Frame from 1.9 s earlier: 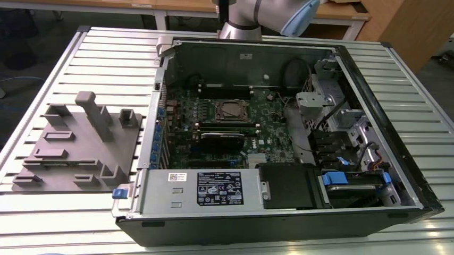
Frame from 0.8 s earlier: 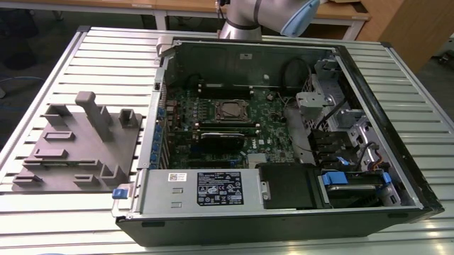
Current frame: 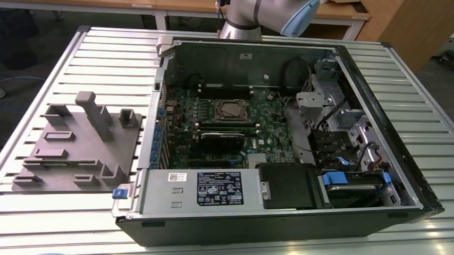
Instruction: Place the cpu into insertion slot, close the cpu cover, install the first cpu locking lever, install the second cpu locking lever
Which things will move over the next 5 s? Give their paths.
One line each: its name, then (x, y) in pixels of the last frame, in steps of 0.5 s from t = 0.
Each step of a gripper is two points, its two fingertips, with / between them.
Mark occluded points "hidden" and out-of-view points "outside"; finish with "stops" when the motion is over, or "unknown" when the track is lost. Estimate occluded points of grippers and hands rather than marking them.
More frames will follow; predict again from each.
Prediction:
gripper: (225, 4)/(225, 4) (225, 4)/(225, 4) (225, 5)/(225, 5) (224, 10)/(224, 10) (224, 13)/(224, 13) stops

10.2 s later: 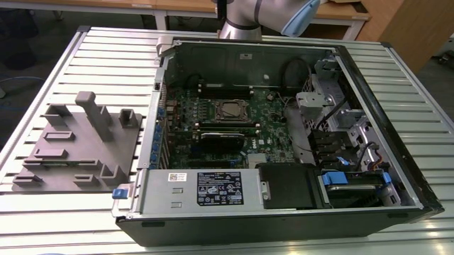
gripper: (222, 18)/(222, 18) (222, 18)/(222, 18) (222, 18)/(222, 18) (222, 18)/(222, 18) (222, 18)/(221, 18) (221, 20)/(221, 20) (221, 24)/(221, 24) (221, 26)/(221, 26) (221, 30)/(221, 30) stops

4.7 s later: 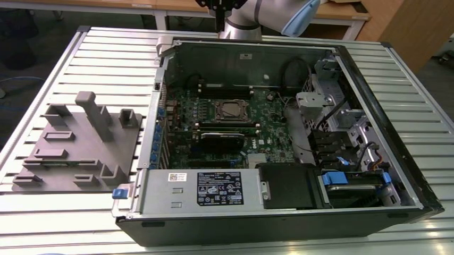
gripper: (220, 30)/(220, 30) (219, 30)/(219, 30) (219, 30)/(219, 30) (221, 33)/(221, 33) (222, 37)/(222, 37) (222, 41)/(222, 41) (222, 46)/(222, 46) (222, 50)/(222, 50) (222, 51)/(222, 51) stops

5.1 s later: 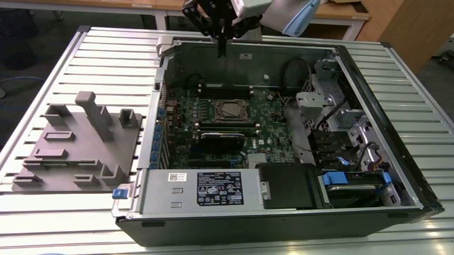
gripper: (222, 55)/(222, 55) (221, 59)/(221, 59) (221, 62)/(221, 62) (221, 62)/(221, 62) (221, 64)/(221, 64) (221, 68)/(221, 68) stops

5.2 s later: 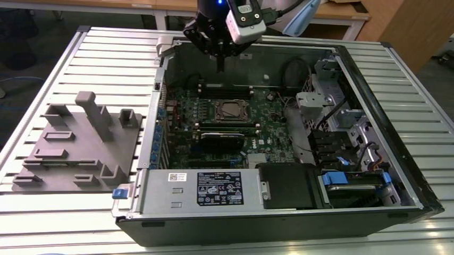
gripper: (220, 70)/(220, 70) (220, 73)/(220, 73) (220, 76)/(220, 76) (220, 79)/(220, 79) (220, 83)/(220, 83) (220, 87)/(220, 87) (220, 89)/(220, 89) (220, 89)/(220, 89) (223, 90)/(223, 90) (223, 93)/(223, 93) (223, 96)/(222, 96)

